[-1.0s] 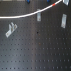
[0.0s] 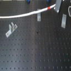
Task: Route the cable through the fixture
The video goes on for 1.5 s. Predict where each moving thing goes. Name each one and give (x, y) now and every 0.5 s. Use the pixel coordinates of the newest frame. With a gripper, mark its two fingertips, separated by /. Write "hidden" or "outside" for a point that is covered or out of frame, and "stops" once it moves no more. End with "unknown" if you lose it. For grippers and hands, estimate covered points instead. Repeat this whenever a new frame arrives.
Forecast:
white cable with colored tape: (38, 12) (41, 16) stops
robot gripper: outside (70, 5)/(69, 4) (67, 9)/(66, 8) (67, 9)/(66, 8)

